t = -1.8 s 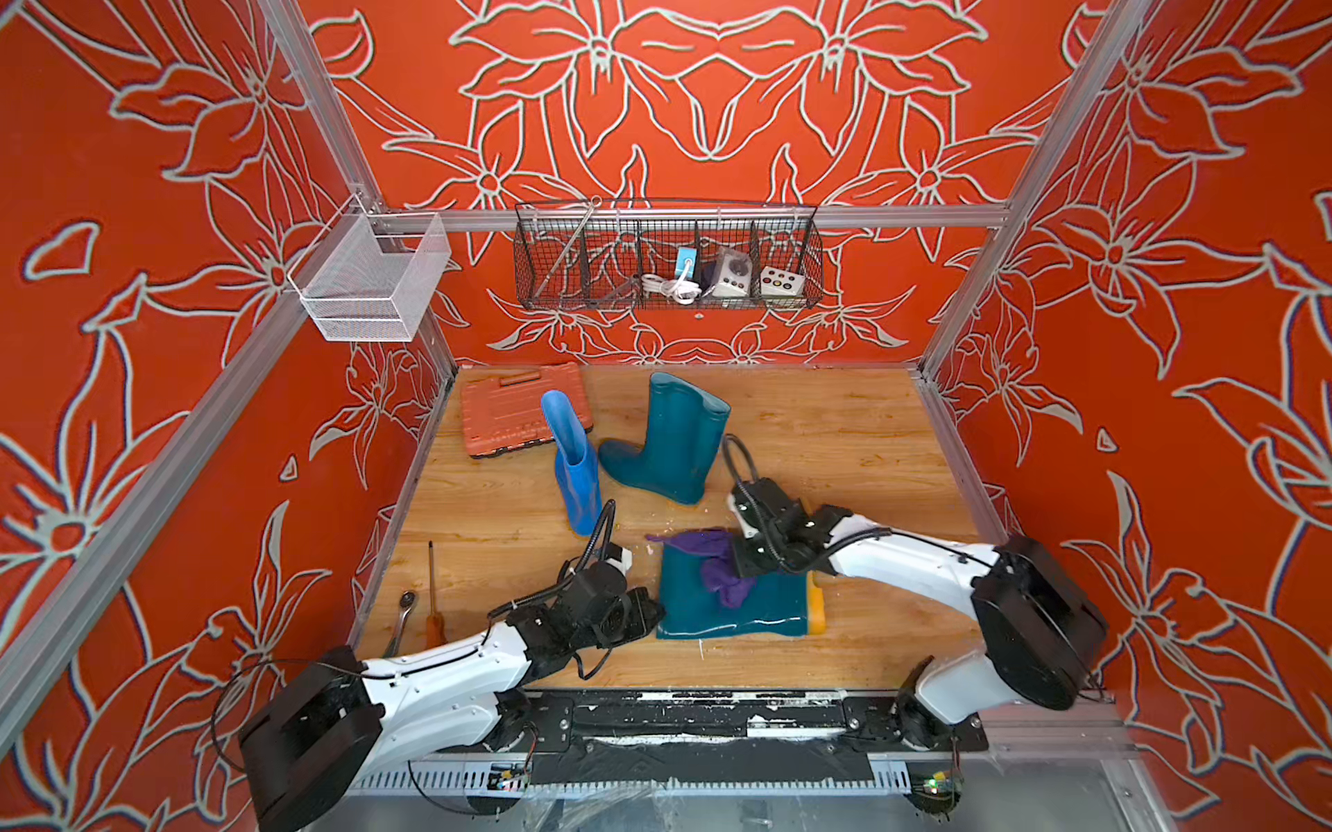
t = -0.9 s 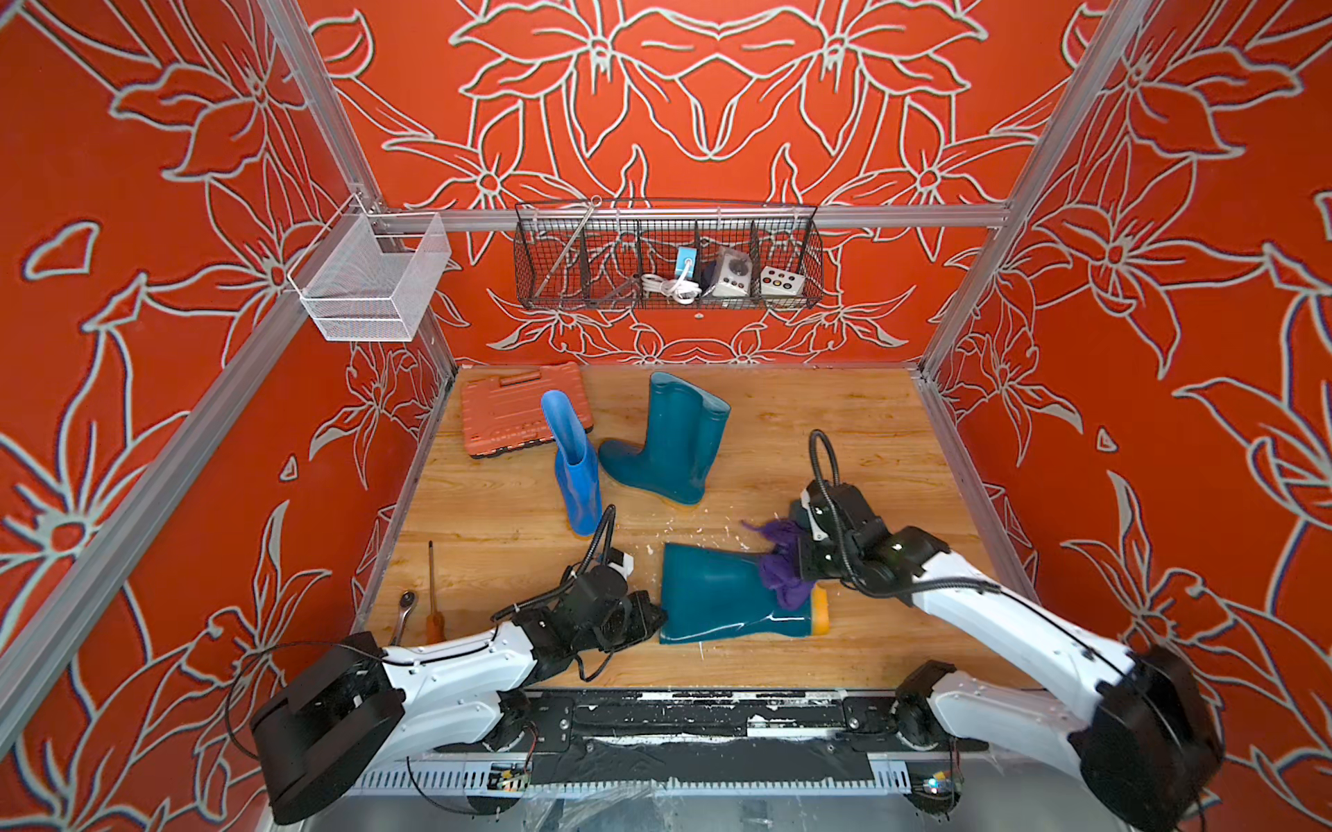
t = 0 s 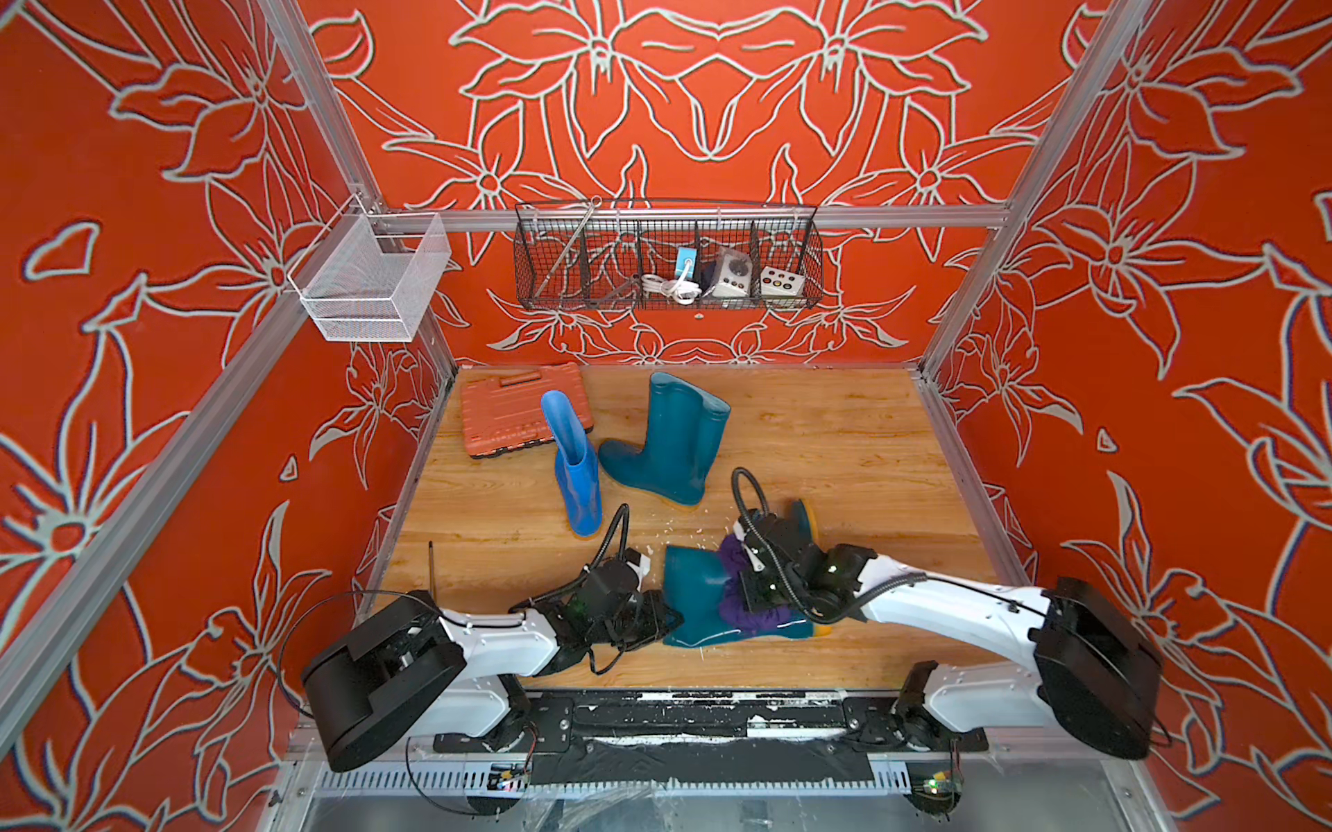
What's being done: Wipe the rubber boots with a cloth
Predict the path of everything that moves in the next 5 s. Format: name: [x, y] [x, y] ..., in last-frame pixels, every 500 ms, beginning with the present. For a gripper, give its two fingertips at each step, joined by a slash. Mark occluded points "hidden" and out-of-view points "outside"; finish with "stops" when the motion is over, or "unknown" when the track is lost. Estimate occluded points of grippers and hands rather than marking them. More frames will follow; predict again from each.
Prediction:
teal rubber boot with yellow sole: [749, 584] [747, 580] [744, 581] [741, 582] [737, 582] [742, 572] [738, 562] [734, 558] [736, 557] [736, 562] [735, 573]
purple cloth: [751, 584] [791, 576] [757, 588] [724, 600] [736, 595] [703, 631] [730, 613] [754, 590] [724, 603] [730, 585] [768, 539]
left gripper: [685, 622]/[681, 612] [681, 607]/[676, 597] [677, 609]/[673, 599] [674, 611]/[670, 600] [671, 608]/[667, 598] [666, 603]/[663, 593] [670, 593]/[667, 584] [674, 586]/[670, 577] [674, 584]/[670, 575] [674, 589]/[670, 580] [674, 600]/[670, 589]
right gripper: [747, 591]/[743, 578] [810, 580]/[807, 568] [768, 592]/[765, 579] [726, 603]/[723, 590] [743, 597]/[741, 584] [699, 628]/[699, 615] [733, 617]/[733, 605] [764, 602]/[764, 589] [730, 614]/[729, 602] [738, 591]/[736, 579] [777, 536]/[774, 524]

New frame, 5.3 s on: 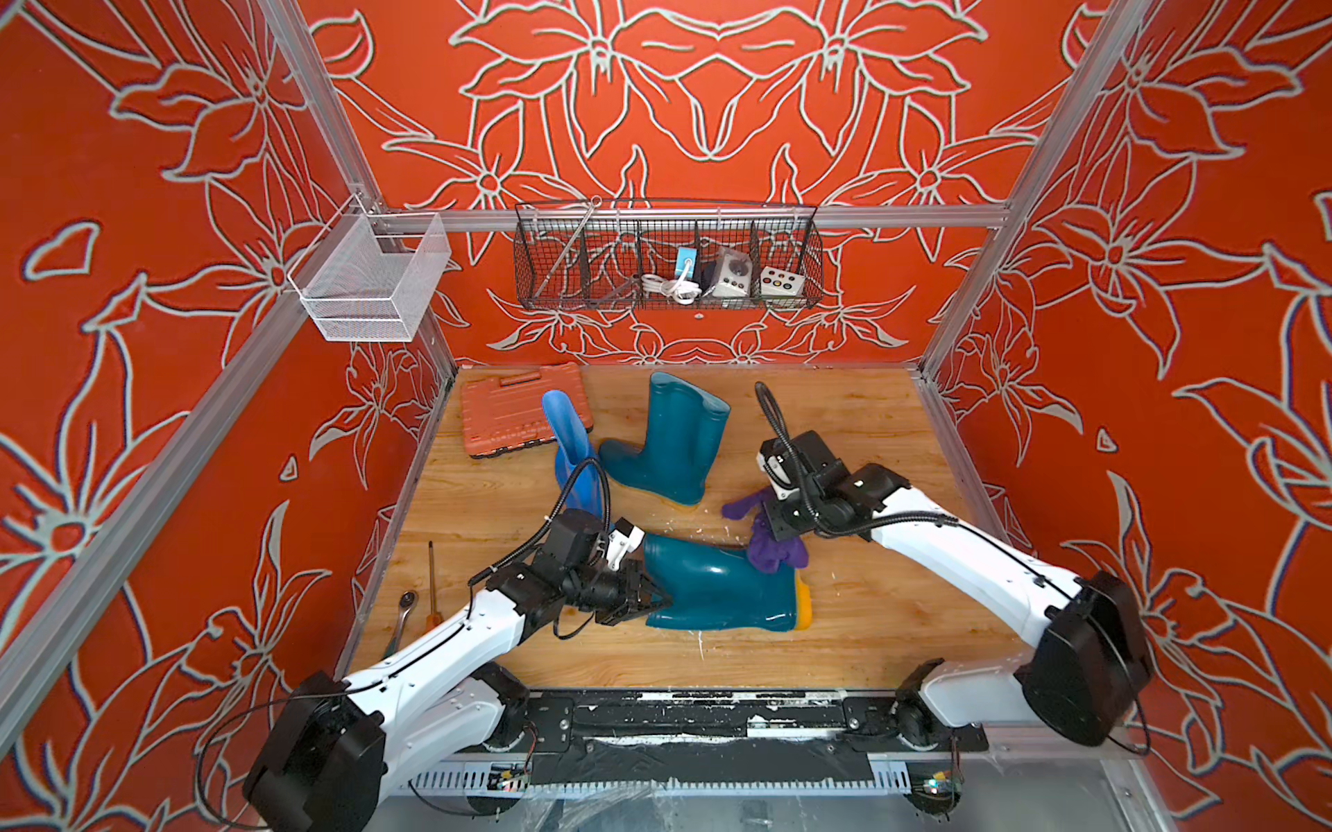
teal rubber boot with yellow sole: [735, 574] [735, 574] [737, 566] [753, 546] [766, 509] [756, 491] [758, 486] stops
purple cloth: [770, 530] [816, 483] [862, 522] [860, 535] stops
left gripper: [674, 601]/[670, 591] [674, 599]/[670, 589] [678, 582]/[673, 574] [704, 553]/[700, 544] [748, 502]/[743, 492] [761, 479]/[758, 466] [755, 481]/[755, 461] [748, 482]/[752, 456] [650, 512]/[676, 471] [591, 519]/[600, 480] [533, 526]/[525, 489]
right gripper: [772, 522]/[768, 512] [818, 470]/[816, 458] [851, 503]/[852, 481] [840, 538]/[845, 508] [814, 560]/[823, 536] [807, 542]/[817, 518] [810, 530]/[820, 506] [813, 518]/[824, 495] [835, 521]/[841, 492] [843, 529]/[852, 502] [851, 537]/[862, 512]

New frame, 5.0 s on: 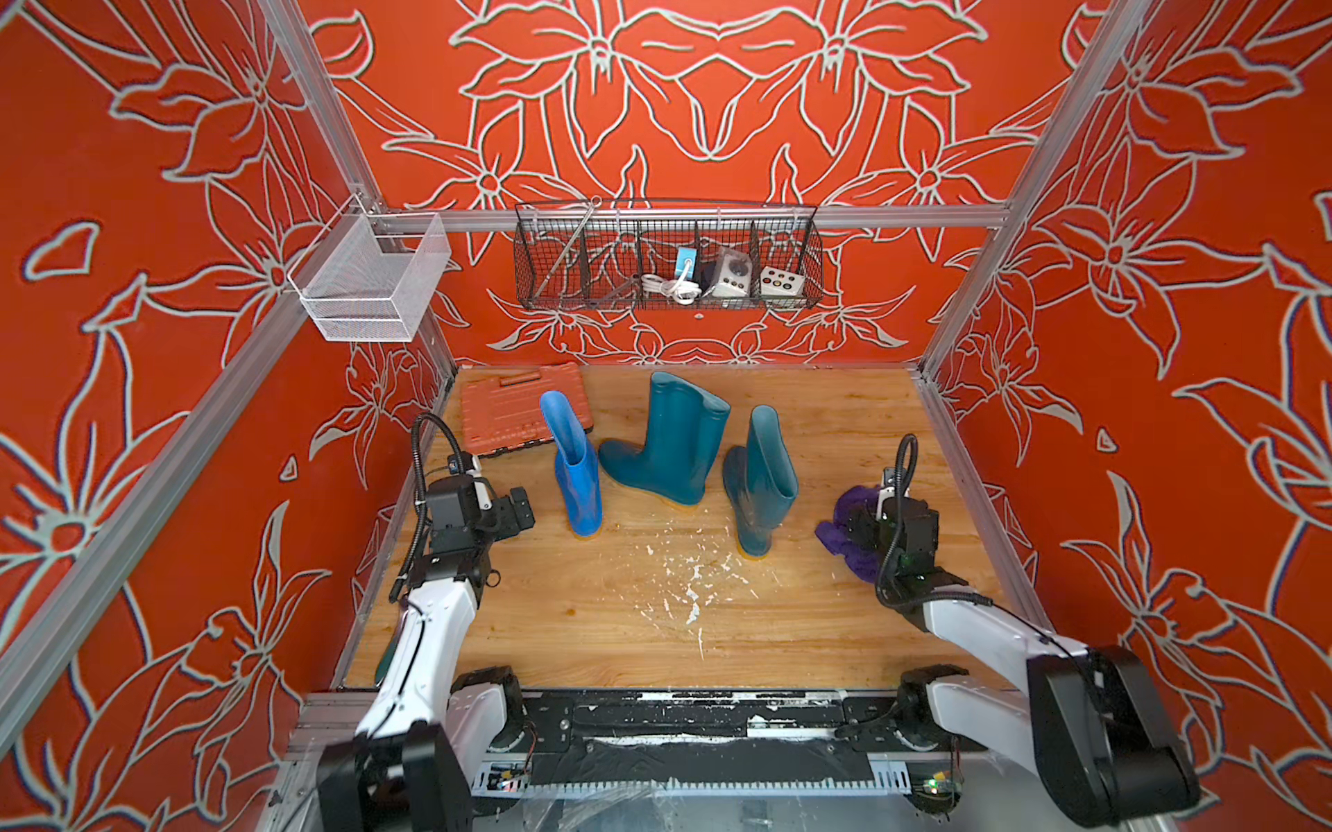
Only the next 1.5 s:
left gripper: [533, 526]/[524, 489] [557, 527]/[552, 491] [576, 530]/[570, 498] [574, 528]/[570, 495]

